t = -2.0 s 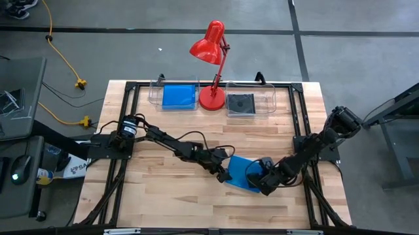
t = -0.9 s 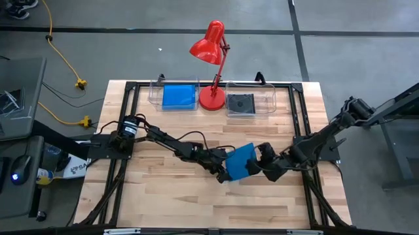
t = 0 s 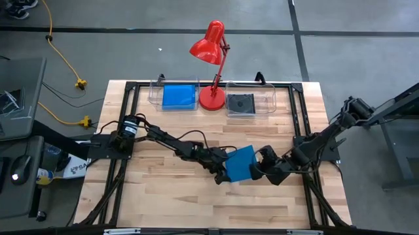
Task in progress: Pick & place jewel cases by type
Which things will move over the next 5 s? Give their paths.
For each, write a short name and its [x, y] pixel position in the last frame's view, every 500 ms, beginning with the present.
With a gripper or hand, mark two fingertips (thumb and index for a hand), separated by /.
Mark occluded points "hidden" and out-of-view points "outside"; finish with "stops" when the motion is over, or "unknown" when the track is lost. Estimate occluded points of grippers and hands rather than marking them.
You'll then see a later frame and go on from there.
blue plastic disc case: [240, 164] [242, 170] [245, 174] [250, 168] [249, 163] [246, 159] [249, 146] [252, 143] stops
robot's left gripper: [227, 171]/[231, 179] [227, 172]/[231, 181] [229, 175]/[231, 184] [234, 177]/[233, 186] [231, 164]/[230, 176] [238, 158]/[236, 170] [244, 147]/[242, 159] [244, 136]/[243, 148] [244, 139]/[244, 146] [244, 144]/[244, 145] [244, 145]/[244, 146]
robot's right gripper: [250, 169]/[251, 169] [253, 175]/[253, 175] [256, 179]/[256, 179] [263, 174]/[263, 174] [261, 169]/[261, 169] [259, 166]/[259, 165] [264, 155]/[264, 154] [267, 151]/[267, 150] [269, 149]/[269, 149] [270, 151]/[270, 150] [270, 153]/[270, 152]

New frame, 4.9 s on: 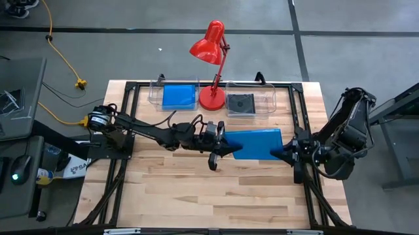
blue plastic disc case: [254, 144] [254, 144] [253, 142] [252, 142] [228, 126] [204, 111] [179, 95] [156, 78] [136, 57] [107, 39] [105, 31]
robot's left gripper: [244, 145]/[244, 145] [244, 145]/[244, 146] [243, 143]/[243, 145] [242, 144]/[242, 145] [229, 135]/[228, 136] [207, 122]/[207, 123] [172, 101]/[172, 102] [150, 86]/[150, 87] [131, 68]/[132, 69] [105, 52]/[106, 53] [88, 40]/[89, 41]
robot's right gripper: [270, 152]/[270, 152] [271, 154]/[271, 153] [275, 150]/[275, 147] [286, 144]/[285, 139] [290, 142]/[289, 137] [289, 140]/[289, 135] [285, 144]/[285, 139] [287, 131]/[288, 126] [281, 113]/[284, 109] [276, 99]/[280, 96] [277, 93]/[281, 90]

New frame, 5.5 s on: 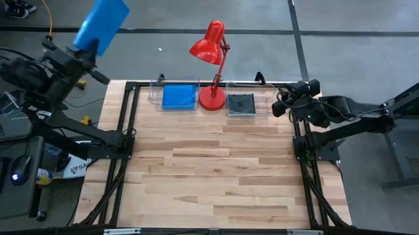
blue plastic disc case: [102, 23] [102, 14] [101, 4] hidden hidden hidden [164, 46] [166, 50] [171, 60] [174, 72] [178, 82]
human hand: outside outside outside outside outside outside [111, 221]/[84, 223] [117, 224]/[90, 228] [128, 227]/[104, 232] [141, 228]/[119, 231] [151, 229]/[132, 231]
robot's left gripper: [100, 38]/[101, 39] [107, 33]/[108, 33] [102, 2]/[104, 3] outside outside [152, 18]/[153, 18] [159, 34]/[159, 34] [161, 52]/[161, 52] [166, 65]/[166, 65] [169, 82]/[169, 82] [173, 78]/[173, 78]
robot's right gripper: [278, 88]/[283, 85] [274, 87]/[279, 84] [273, 89]/[277, 85] [271, 92]/[275, 89] [269, 96]/[272, 93] [269, 98]/[272, 94] [268, 99]/[272, 95] stops

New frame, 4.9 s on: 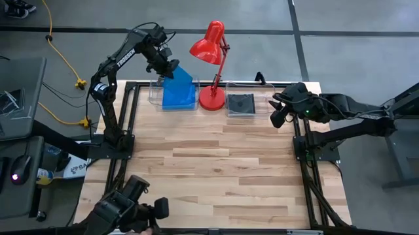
blue plastic disc case: [177, 81] [178, 88] [178, 95] [175, 99] [175, 101] stops
robot's left gripper: [173, 78]/[173, 78] [176, 87]/[177, 87] [174, 90]/[176, 90] [169, 94]/[173, 95] [160, 95]/[168, 99] [155, 92]/[165, 98] [160, 89]/[169, 96] [163, 71]/[171, 80] [160, 62]/[165, 74] [161, 66]/[163, 81] [151, 82]/[153, 97]
robot's right gripper: [268, 102]/[272, 98] [268, 102]/[272, 98] [269, 102]/[272, 99] [269, 103]/[272, 99] [271, 104]/[274, 100] [271, 104]/[274, 100] [271, 106]/[273, 102] [271, 107]/[274, 102] [271, 107]/[274, 103] [281, 104]/[284, 101] [290, 101]/[293, 98]

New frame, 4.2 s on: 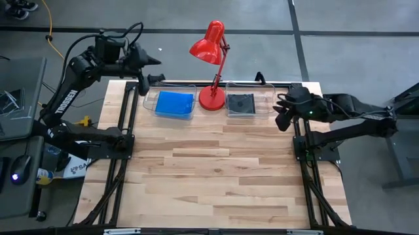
robot's left gripper: [161, 63]/[164, 77] [154, 68]/[155, 84] [152, 90]/[154, 104] [160, 99]/[161, 111] [168, 111]/[169, 123] [167, 115]/[168, 127] [166, 118]/[167, 129] [166, 119]/[167, 130] [165, 117]/[167, 129] [164, 115]/[166, 127] [163, 114]/[166, 125]
robot's right gripper: [272, 107]/[275, 104] [288, 102]/[290, 99] [291, 99]/[294, 97] [267, 104]/[268, 102] [262, 104]/[264, 102] [262, 104]/[264, 102] [262, 104]/[263, 102] [259, 119]/[259, 117] [267, 114]/[267, 112] [272, 118]/[272, 116] [270, 124]/[271, 121]

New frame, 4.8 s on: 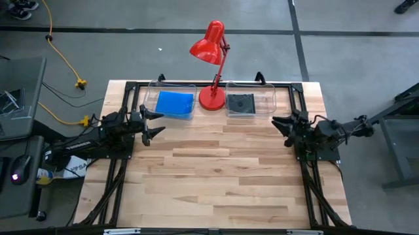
robot's right gripper: [271, 121]/[272, 118] [267, 136]/[268, 132] [268, 140]/[268, 136] [267, 144]/[267, 140] [268, 133]/[268, 129] [269, 138]/[268, 134] [265, 139]/[265, 134] [264, 143]/[264, 139] [265, 148]/[264, 144] stops

